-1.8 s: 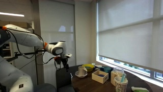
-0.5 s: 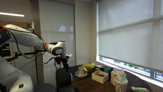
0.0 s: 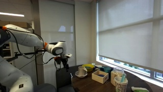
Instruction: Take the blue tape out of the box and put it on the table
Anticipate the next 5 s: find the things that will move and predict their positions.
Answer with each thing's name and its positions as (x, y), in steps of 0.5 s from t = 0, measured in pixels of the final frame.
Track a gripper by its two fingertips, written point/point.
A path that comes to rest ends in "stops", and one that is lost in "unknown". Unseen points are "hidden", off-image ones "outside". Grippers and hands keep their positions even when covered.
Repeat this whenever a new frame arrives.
gripper: (68, 71)/(65, 68) (71, 70)/(69, 67) (86, 62)/(83, 60) (103, 62)/(96, 60) (103, 61)/(96, 60) (103, 63)/(97, 62) (101, 74)/(97, 71) (100, 74)/(96, 70) (101, 74)/(97, 71) (102, 78)/(98, 73) (102, 77)/(99, 73)

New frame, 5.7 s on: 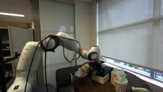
gripper: (102, 77)/(99, 75) (102, 77)/(100, 75) (102, 76)/(101, 76) (102, 69)/(102, 69) (102, 72)/(100, 70) (103, 73)/(100, 69) (104, 74)/(99, 70) (105, 76)/(100, 71) (106, 78)/(101, 73) stops

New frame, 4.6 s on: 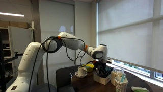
blue tape roll: (103, 78) (103, 78) (103, 78) (103, 78) (103, 78) (103, 78) (101, 77) (97, 73) (98, 67) (101, 69) (99, 81)
wooden box: (102, 78) (102, 78) (102, 78) (102, 78) (102, 78) (102, 78) (101, 77) (97, 75) stops
gripper: (105, 78)/(100, 74) (105, 77)/(101, 74) (105, 77)/(101, 74) (104, 77)/(101, 74) (104, 77)/(100, 74) (104, 80)/(99, 76) (102, 79)/(100, 76) (95, 73)/(95, 72) (96, 65)/(96, 65) (100, 66)/(100, 66) (99, 78)/(99, 77)

